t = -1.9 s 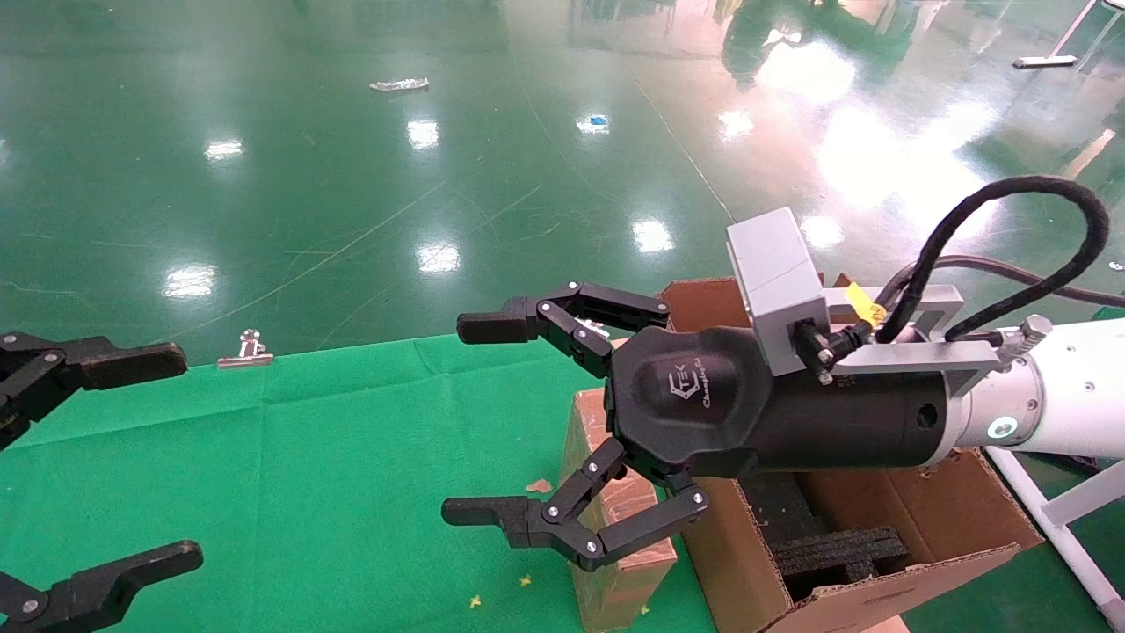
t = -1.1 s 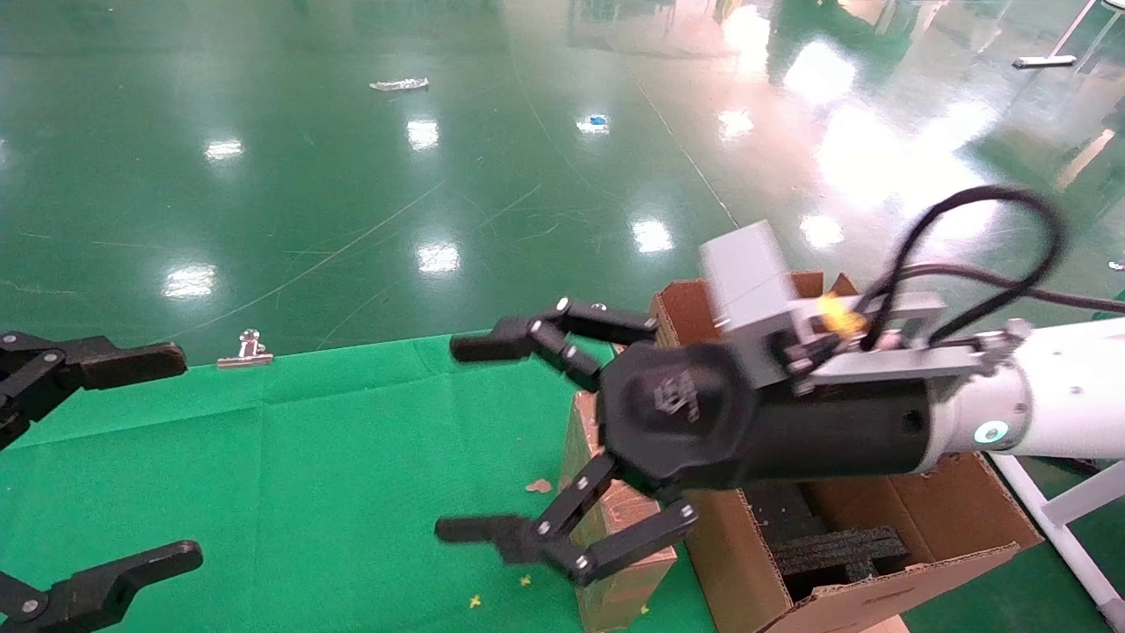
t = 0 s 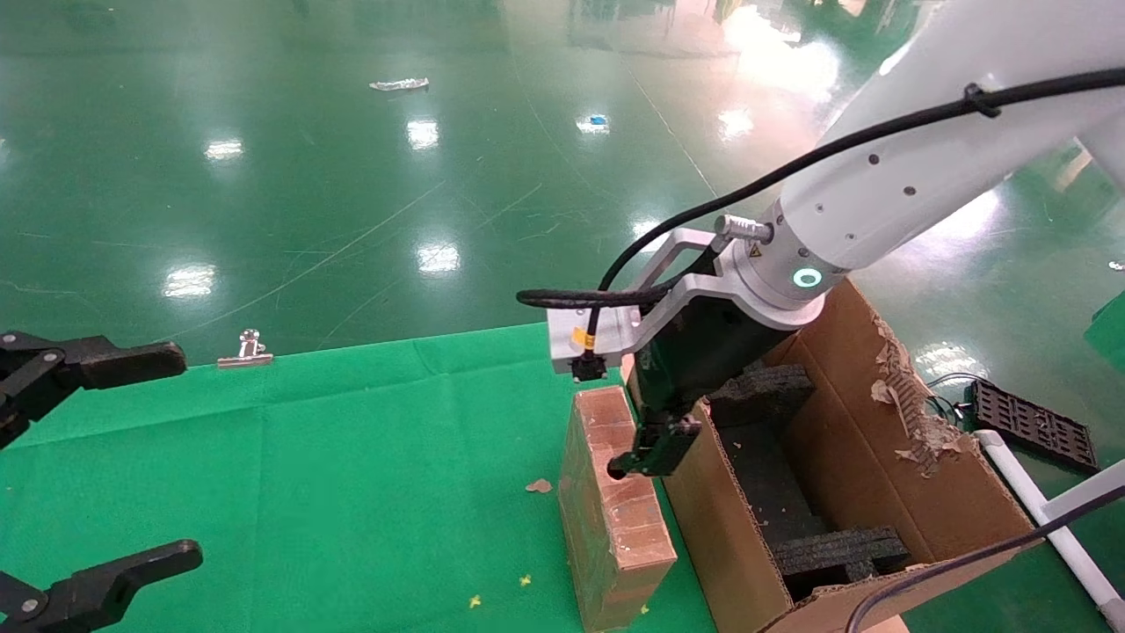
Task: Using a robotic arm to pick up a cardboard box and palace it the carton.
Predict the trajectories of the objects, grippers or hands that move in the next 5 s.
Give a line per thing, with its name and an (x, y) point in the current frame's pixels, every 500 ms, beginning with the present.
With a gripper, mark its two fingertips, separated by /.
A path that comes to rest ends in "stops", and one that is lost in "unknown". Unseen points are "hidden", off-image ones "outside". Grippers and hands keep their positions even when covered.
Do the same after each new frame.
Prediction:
small cardboard box: (615, 510) (617, 510) (615, 510) (617, 509) (619, 509) (627, 479) (657, 331) (687, 184) (874, 244) (880, 352) (882, 442)
robot's left gripper: outside/(40, 445) outside/(40, 445) outside/(40, 445) outside/(40, 445) outside/(40, 445) outside/(45, 447) (75, 603)/(68, 463) (95, 552)/(91, 495) (98, 529)/(97, 515) (98, 537)/(96, 507) (88, 576)/(82, 478)
robot's right gripper: (602, 489)/(589, 407) (634, 513)/(617, 431) (617, 500)/(645, 432) (593, 494)/(648, 457) (591, 503)/(644, 466) (598, 513)/(642, 480) (599, 474)/(621, 457) (667, 245)/(679, 237) (847, 267)/(860, 261) (888, 383)/(901, 379) (885, 433)/(898, 430)

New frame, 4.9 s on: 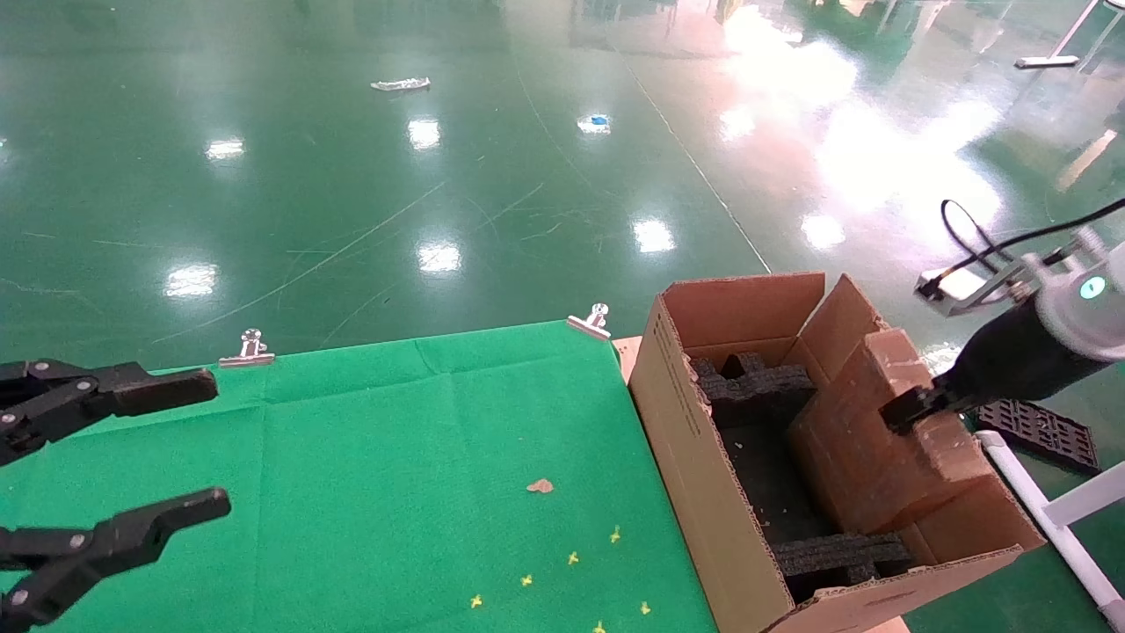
small cardboard box: (886, 438) (864, 456) (846, 472) (846, 471) (840, 471) (817, 476) stops
robot's left gripper: (91, 566)/(86, 485) (68, 614)/(61, 457) outside/(42, 446) stops
robot's right gripper: (888, 426)/(901, 423) (862, 456)/(874, 452) (841, 477)/(850, 473) (841, 479)/(853, 474) (836, 478)/(862, 465) (827, 476)/(870, 455) (807, 357)/(856, 332) (812, 203)/(867, 175) (733, 236)/(778, 203) (610, 298)/(643, 253) (525, 365)/(548, 296)

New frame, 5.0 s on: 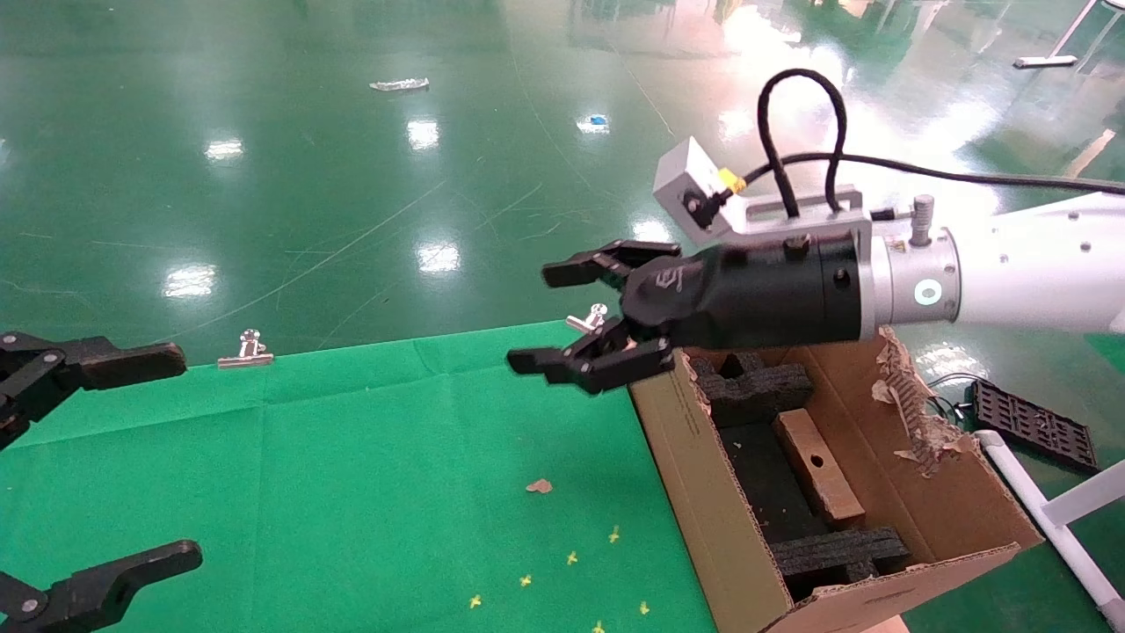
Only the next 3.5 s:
robot's right gripper: (525, 365)/(548, 296) (476, 451)/(488, 341) (469, 526)/(473, 377) (469, 518)/(474, 373) stops

